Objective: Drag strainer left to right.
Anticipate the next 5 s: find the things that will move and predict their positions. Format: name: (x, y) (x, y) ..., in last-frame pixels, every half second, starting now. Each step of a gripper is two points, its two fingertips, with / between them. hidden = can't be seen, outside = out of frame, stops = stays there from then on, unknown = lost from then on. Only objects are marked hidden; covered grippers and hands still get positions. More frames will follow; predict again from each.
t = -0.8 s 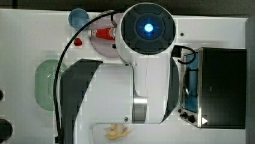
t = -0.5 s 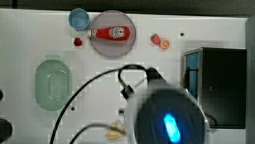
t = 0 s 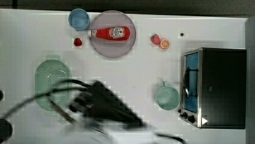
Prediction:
green oval strainer: (53, 85) (53, 85) (53, 85) (53, 85) (55, 87) (61, 87) (71, 85) (91, 86) (111, 84) (129, 81) (137, 82)
gripper: (118, 123)/(92, 98) (57, 102)/(40, 86) (45, 101)/(39, 82) (47, 88)/(44, 70) (70, 98)/(71, 83) (74, 96)/(74, 80) (83, 95)/(84, 78) (102, 95)/(104, 79) (122, 91)/(124, 76) (140, 90)/(142, 74) (148, 92)/(148, 76)

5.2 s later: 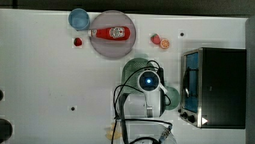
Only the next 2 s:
gripper: (148, 92)/(147, 76) (144, 90)/(139, 72) (136, 93)/(128, 72) (143, 109)/(129, 84) (143, 113)/(127, 89)

